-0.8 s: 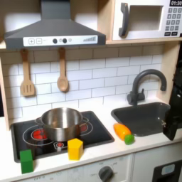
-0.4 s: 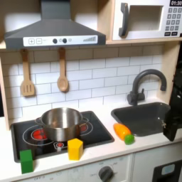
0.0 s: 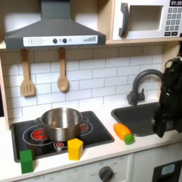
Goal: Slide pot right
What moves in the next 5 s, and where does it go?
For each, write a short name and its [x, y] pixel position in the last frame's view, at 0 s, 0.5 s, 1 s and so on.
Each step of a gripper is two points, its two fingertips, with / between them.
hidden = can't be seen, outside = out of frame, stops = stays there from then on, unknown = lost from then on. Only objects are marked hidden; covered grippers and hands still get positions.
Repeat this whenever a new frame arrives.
steel pot: [62, 124] [62, 124] [62, 124] [62, 124] [62, 124] [62, 124] [62, 124] [62, 124] [62, 124] [62, 124] [69, 123]
gripper: [158, 134]/[175, 129] [139, 125]/[155, 120] [116, 115]/[131, 111] [98, 109]/[112, 105] [81, 107]/[95, 104] [70, 109]/[84, 105] [63, 112]/[77, 109] [58, 116]/[71, 113] [57, 119]/[70, 116] [59, 123]/[72, 120] [66, 125]/[79, 122]

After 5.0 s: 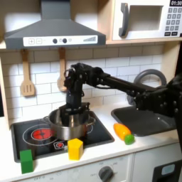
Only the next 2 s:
steel pot: [69, 123] [76, 123] [83, 122] [89, 122] [90, 122]
gripper: [66, 125]/[79, 122] [72, 123]/[85, 120] [81, 122]/[95, 119] [87, 121]/[100, 118] [93, 108]/[107, 106]

